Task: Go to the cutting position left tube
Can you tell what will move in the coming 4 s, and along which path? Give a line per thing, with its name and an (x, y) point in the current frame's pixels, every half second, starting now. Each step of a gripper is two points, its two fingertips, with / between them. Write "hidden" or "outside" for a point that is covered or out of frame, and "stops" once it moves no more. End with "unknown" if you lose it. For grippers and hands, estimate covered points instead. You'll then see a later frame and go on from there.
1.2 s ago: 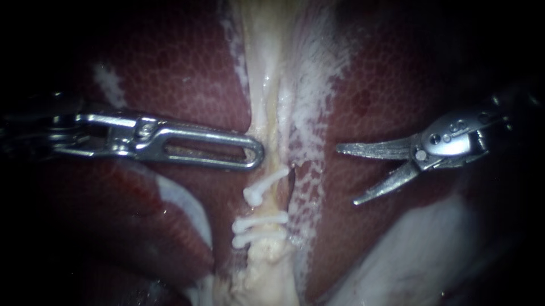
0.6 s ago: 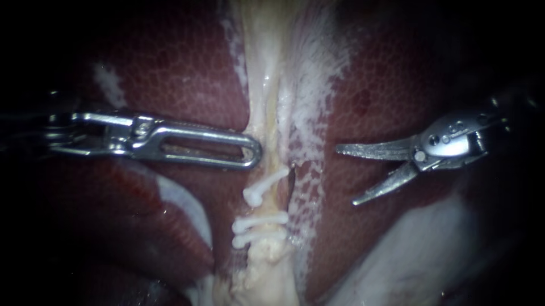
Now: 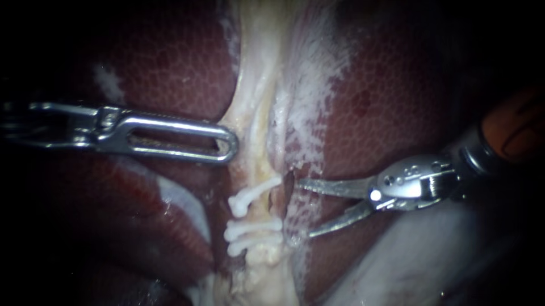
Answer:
pale gallbladder duct with white clips: (254, 163) (246, 164) (244, 165) stops
left gripper: (237, 144)/(233, 150) (224, 143)/(221, 148) stops
right gripper: (297, 183)/(309, 235) (278, 190)/(288, 241) (261, 197)/(271, 247) (258, 202)/(253, 248) (254, 202)/(245, 245) (248, 199)/(234, 240) (245, 199)/(228, 237) (243, 200)/(226, 238) (241, 202)/(224, 238)

